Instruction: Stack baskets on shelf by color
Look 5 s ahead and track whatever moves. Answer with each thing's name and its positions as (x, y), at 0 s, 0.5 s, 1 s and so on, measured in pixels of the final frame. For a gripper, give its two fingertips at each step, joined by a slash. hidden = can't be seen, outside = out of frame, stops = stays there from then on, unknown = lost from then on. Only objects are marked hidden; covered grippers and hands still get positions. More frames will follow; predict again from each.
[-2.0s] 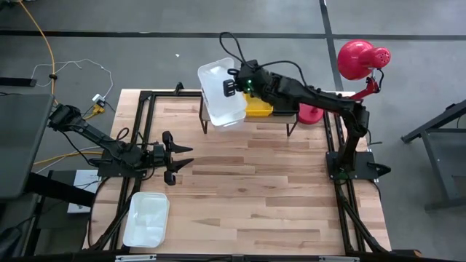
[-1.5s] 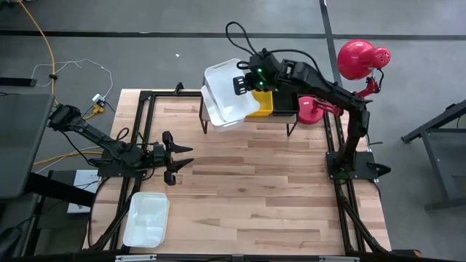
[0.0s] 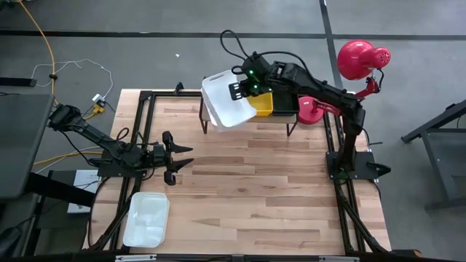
robot's right gripper: (239, 90)/(239, 90) (237, 91)/(237, 91) (237, 86)/(237, 86) (234, 87)/(234, 87) (238, 86)/(238, 86) (239, 86)/(239, 86) (238, 86)/(240, 85) (235, 84)/(243, 81) (246, 100)/(253, 93) (256, 119)/(262, 111) (266, 150)/(270, 142)

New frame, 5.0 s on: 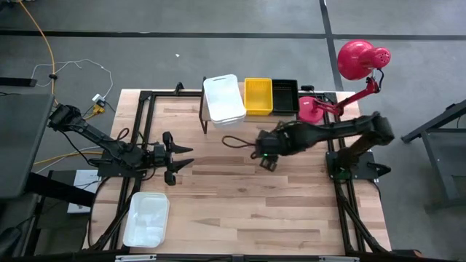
robot's right gripper: (266, 150)/(270, 142) (262, 163)/(265, 154) (249, 165)/(250, 156) (222, 153)/(222, 152) (220, 133)/(220, 133) (213, 123)/(213, 123) (213, 129)/(213, 129) (243, 116)/(243, 116) (244, 109)/(244, 109) (265, 125)/(265, 125) (271, 157)/(271, 157)

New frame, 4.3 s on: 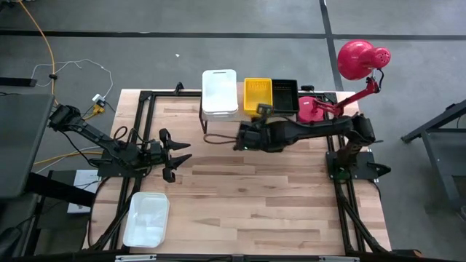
robot's left gripper: (190, 146)/(192, 155) (191, 148)/(192, 156) (190, 147)/(192, 156) (190, 147)/(191, 156) (190, 147)/(192, 156) (191, 147)/(192, 156) (193, 169)/(192, 178) (164, 186)/(163, 194) (161, 189)/(160, 198) (161, 189)/(160, 198) (162, 184)/(160, 193)
robot's right gripper: (251, 118)/(251, 118) (278, 143)/(278, 143) (270, 153)/(270, 153) (267, 141)/(267, 141) (278, 137)/(278, 137) (284, 141)/(284, 141) (286, 133)/(286, 133) (275, 140)/(275, 140) (271, 141)/(271, 141) stops

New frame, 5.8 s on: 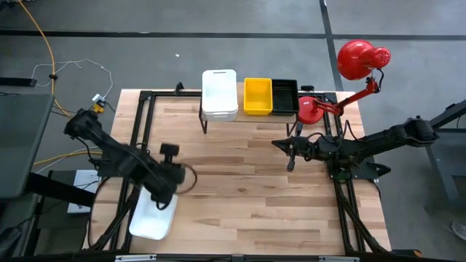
white plastic basket: (154, 211) (154, 211) (154, 211) (158, 205) (167, 190) (177, 174) (189, 148) (201, 116) (213, 83) (216, 87) (217, 90)
robot's left gripper: (179, 172)/(179, 172) (172, 171)/(172, 174) (163, 180)/(162, 191) (162, 181)/(160, 192) (163, 185)/(162, 187) (172, 165)/(172, 165) (201, 96)/(201, 96) (213, 58)/(213, 58) (203, 57)/(203, 57) (211, 62)/(211, 62) (212, 61)/(212, 66)

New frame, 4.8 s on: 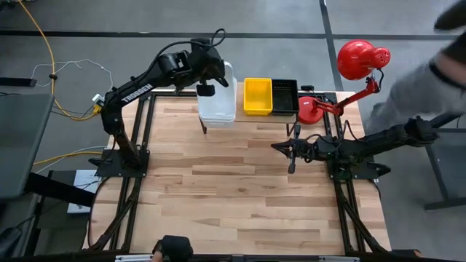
robot's left gripper: (211, 63)/(211, 64) (211, 56)/(212, 65) (201, 49)/(208, 57) (196, 69)/(204, 74) (197, 78)/(204, 81) (201, 78)/(202, 79) (198, 69)/(198, 69) (192, 61)/(192, 61) (201, 72)/(201, 72) (203, 72)/(203, 72) (199, 75)/(199, 75)

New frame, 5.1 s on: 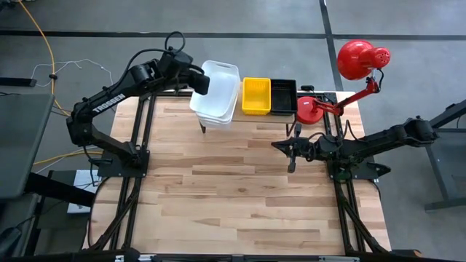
white plastic basket: (215, 89) (216, 90) (217, 92) (217, 93) (218, 94) (218, 93) (215, 95) (212, 98) (215, 97) (218, 95) (219, 94)
robot's left gripper: (199, 75)/(199, 75) (199, 75)/(201, 76) (202, 73)/(207, 75) (201, 78)/(206, 81) (203, 79)/(206, 80) (204, 73)/(204, 73) (202, 67)/(202, 67) (201, 81)/(201, 81) (205, 83)/(205, 83) (206, 76)/(206, 76) (211, 79)/(211, 79)

